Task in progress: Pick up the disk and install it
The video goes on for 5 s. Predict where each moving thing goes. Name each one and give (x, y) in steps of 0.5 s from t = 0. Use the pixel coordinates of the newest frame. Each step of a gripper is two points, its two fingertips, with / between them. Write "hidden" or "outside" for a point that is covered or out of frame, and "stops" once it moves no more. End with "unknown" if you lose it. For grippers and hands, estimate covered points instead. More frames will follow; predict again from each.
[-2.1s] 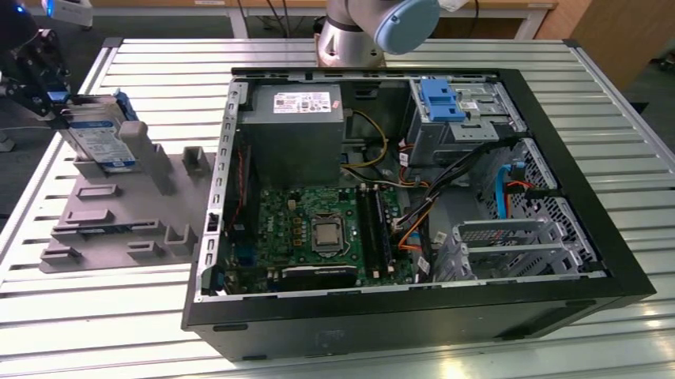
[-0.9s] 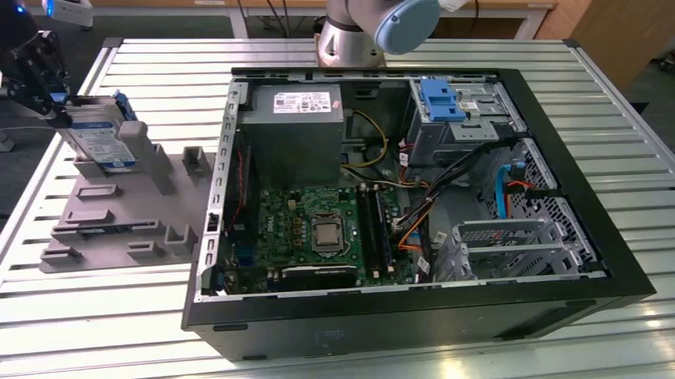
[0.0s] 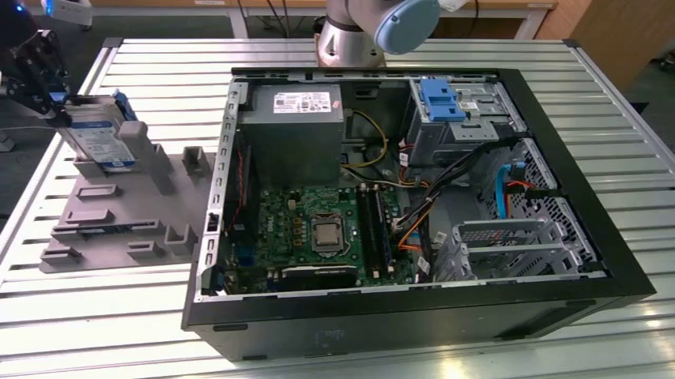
hard disk in blue caddy: (103, 135) (102, 132) (100, 130) (99, 128) (97, 125) (96, 123) (95, 121) (94, 118) stops
black robot gripper: (65, 123)/(70, 114) (64, 122)/(68, 112) (62, 119)/(66, 110) (60, 117)/(64, 107) (58, 115)/(62, 105) (56, 112)/(60, 102) (54, 109)/(58, 99) (52, 107)/(56, 97) stops

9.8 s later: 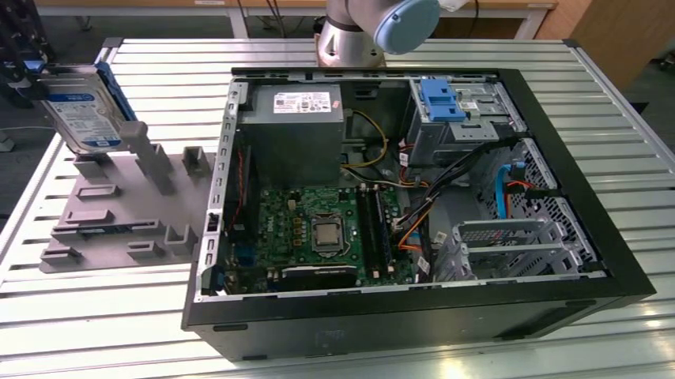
hard disk in blue caddy: (88, 108) (88, 108) (87, 107) (86, 106) (86, 105) (83, 102) (81, 98) (78, 93) (76, 89) (73, 85) (70, 80)
black robot gripper: (43, 96)/(47, 86) (42, 95)/(47, 85) (42, 94)/(46, 85) (41, 93)/(45, 84) (40, 93)/(44, 83) (37, 89)/(41, 79) (33, 84)/(38, 74) (30, 79)/(34, 69) (26, 74)/(30, 64) (22, 68)/(26, 59) (18, 63)/(22, 54)

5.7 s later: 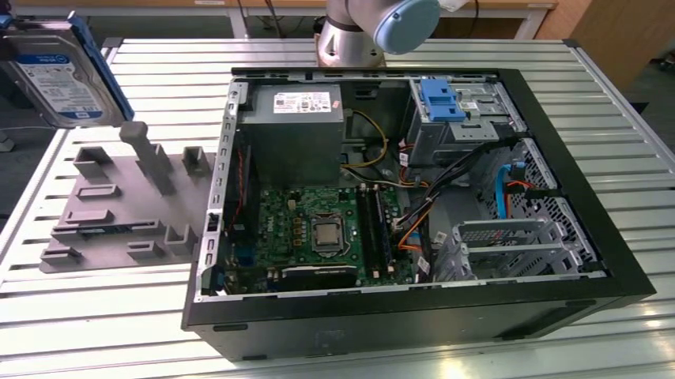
hard disk in blue caddy: (65, 74) (60, 64) (53, 54) (46, 43) (39, 33) (33, 24) (28, 14) (24, 11) (20, 8) (17, 6) (13, 3)

